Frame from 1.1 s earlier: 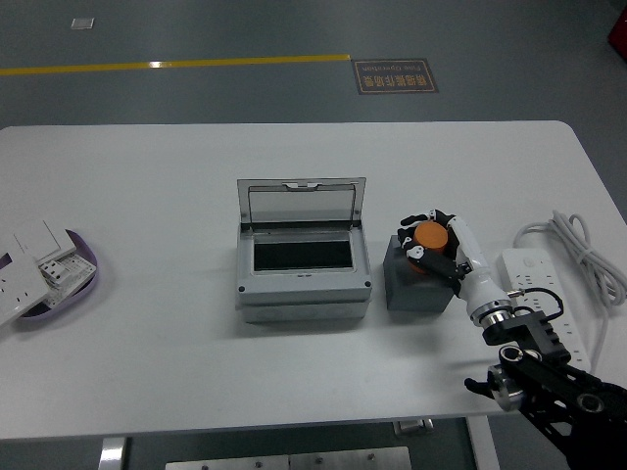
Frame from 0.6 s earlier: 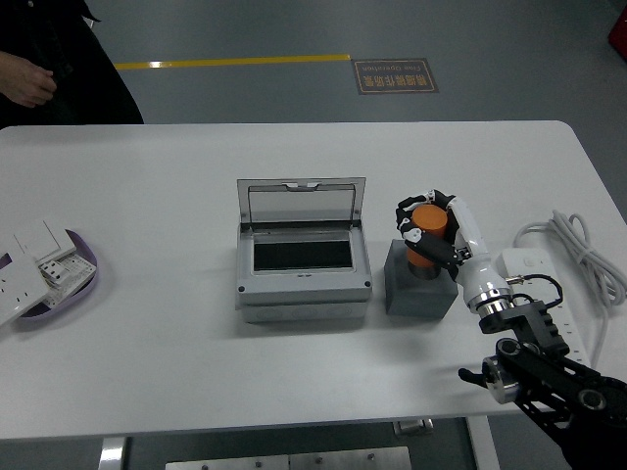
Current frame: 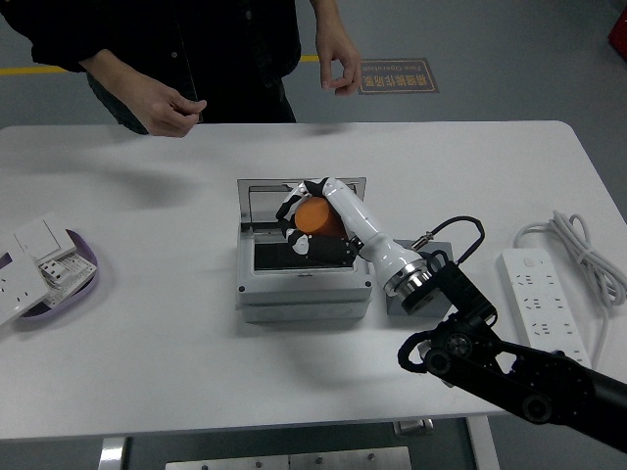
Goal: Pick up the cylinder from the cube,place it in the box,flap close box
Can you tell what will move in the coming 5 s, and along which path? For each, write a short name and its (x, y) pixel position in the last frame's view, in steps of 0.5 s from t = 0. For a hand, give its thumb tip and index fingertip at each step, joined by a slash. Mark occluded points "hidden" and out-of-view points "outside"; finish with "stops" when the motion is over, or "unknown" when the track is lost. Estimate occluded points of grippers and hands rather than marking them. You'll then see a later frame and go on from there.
orange cylinder: (319, 221) (306, 250) (318, 246) (315, 255) (308, 264) (278, 270) hidden hidden hidden hidden hidden
transparent box lid: (302, 204) (302, 204) (302, 204) (302, 204) (302, 204) (302, 204) (300, 204) (303, 237) (305, 248) stops
white and black robot hand: (290, 234)/(278, 216) (286, 267)/(274, 241) (296, 262)/(290, 241) (274, 261)/(280, 229) (257, 222)/(267, 191) (273, 181)/(285, 153) (286, 194)/(298, 170) (296, 246)/(297, 217) (312, 224)/(321, 201) (419, 168)/(422, 155) (516, 113)/(514, 105)
human hand on the left: (206, 104)/(197, 119) (260, 178)/(239, 204) (257, 180)/(240, 205) (257, 180)/(240, 203) (257, 179)/(240, 202) (261, 180)/(241, 201) (262, 181)/(239, 207) (265, 191)/(242, 208) (235, 157)/(225, 172) (38, 98)/(42, 120) outside
human hand on the right: (325, 87)/(333, 85) (335, 179)/(366, 221) (337, 179)/(366, 219) (346, 186)/(371, 223) (379, 212)/(393, 230) (353, 184)/(368, 225) (343, 179)/(365, 225) (339, 195)/(369, 216) (349, 177)/(371, 177) outside outside

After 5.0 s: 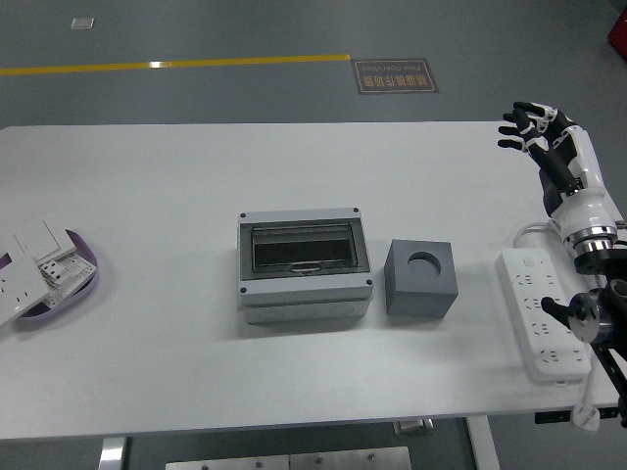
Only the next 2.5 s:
white and black robot hand: (516, 113)/(514, 105) (539, 102)/(536, 92) (539, 110)/(555, 91) (552, 111)/(569, 90) (558, 110)/(574, 91) (559, 112)/(576, 93)

